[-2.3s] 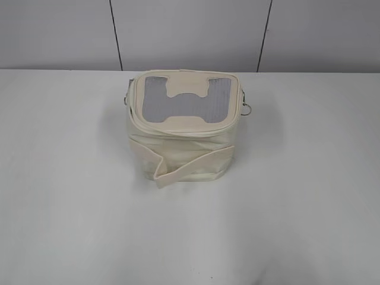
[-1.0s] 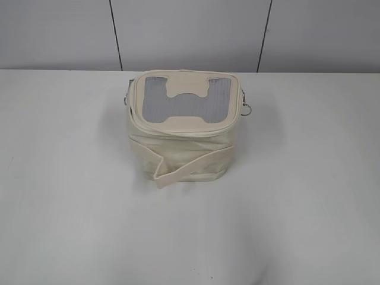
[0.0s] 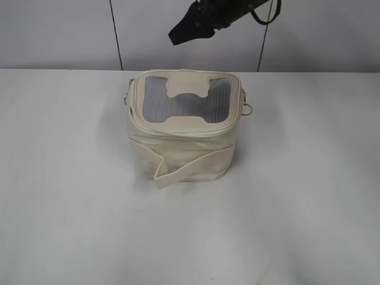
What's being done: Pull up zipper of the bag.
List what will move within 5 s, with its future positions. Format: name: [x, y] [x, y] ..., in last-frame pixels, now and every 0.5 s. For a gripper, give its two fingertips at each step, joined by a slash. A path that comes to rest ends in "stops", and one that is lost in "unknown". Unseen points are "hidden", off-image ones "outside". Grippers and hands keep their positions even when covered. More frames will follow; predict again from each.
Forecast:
metal ring zipper pull: [127, 95] [125, 91] [124, 87] [125, 88] [125, 88] [125, 88] [125, 87] [118, 94] [112, 98] [114, 95] [120, 91]
robot's left gripper: outside outside outside [65, 88]/[81, 103] [110, 93]/[124, 110] [114, 87]/[130, 102] [130, 97]/[130, 97] [110, 103]/[110, 103] [104, 119]/[104, 119] [100, 109]/[100, 109] [82, 88]/[102, 106]
robot's right gripper: [168, 40]/[175, 35] [148, 77]/[156, 71] [154, 79]/[155, 78] [153, 79]/[155, 78] [153, 79]/[155, 79] [153, 79]/[155, 78] [154, 80]/[155, 79] [154, 80]/[155, 79] [149, 82]/[150, 81] [153, 78]/[155, 77] [153, 78]/[155, 77]

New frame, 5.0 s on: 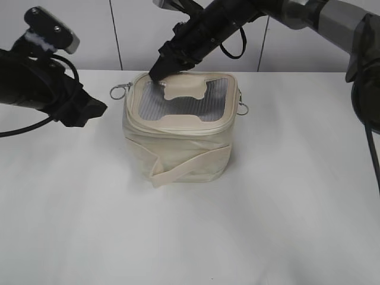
cream fabric bag with mesh lid: [180, 126] [180, 126] [179, 126] [183, 126] [191, 125] [187, 124] stops
metal ring zipper pull: [120, 91] [123, 92] [117, 104] [126, 126] [175, 149] [195, 148] stops
robot's left gripper: [82, 88]/[102, 106] [119, 88]/[130, 103] [123, 102]/[123, 102] [109, 120]/[109, 120] [180, 152]/[180, 153] [187, 144]/[194, 150] [106, 72]/[119, 79] [173, 38]/[183, 45] [211, 57]/[218, 65] [206, 71]/[212, 79] [207, 76]/[208, 77]
robot's right gripper: [153, 78]/[155, 77] [154, 78]/[156, 77] [154, 78]/[156, 77] [153, 78]/[155, 77] [154, 80]/[155, 80] [159, 73]/[166, 72] [231, 33]/[237, 37] [278, 77]/[287, 77] [260, 93]/[272, 93] [259, 93]/[272, 93] [258, 99]/[270, 97]

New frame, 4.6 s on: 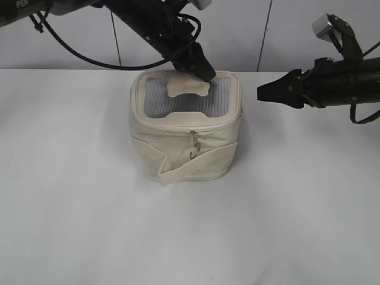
metal ring zipper pull: [195, 147] [195, 145] [195, 146] [196, 146] [196, 146] [197, 145] [185, 143] [176, 143] [174, 144] [173, 145] [177, 146]
metal ring zipper pull: [242, 106] [242, 108] [241, 108] [241, 108] [246, 113] [235, 133] [202, 143] [185, 145] stops
robot's left gripper: [207, 74]/[210, 78] [207, 76]/[208, 77] [207, 76]/[208, 77] [207, 75]/[208, 76] [206, 75]/[207, 76] [207, 75]/[208, 76] [209, 76]/[210, 76] [196, 60]/[202, 62] [112, 45]/[116, 46] outside outside
robot's right gripper: [259, 94]/[272, 93] [253, 106]/[265, 103] [236, 113]/[250, 106] [232, 111]/[242, 106] [244, 119]/[245, 119] [246, 142]/[246, 142] [166, 146]/[166, 146] [229, 179]/[249, 172] [375, 277]/outside outside outside

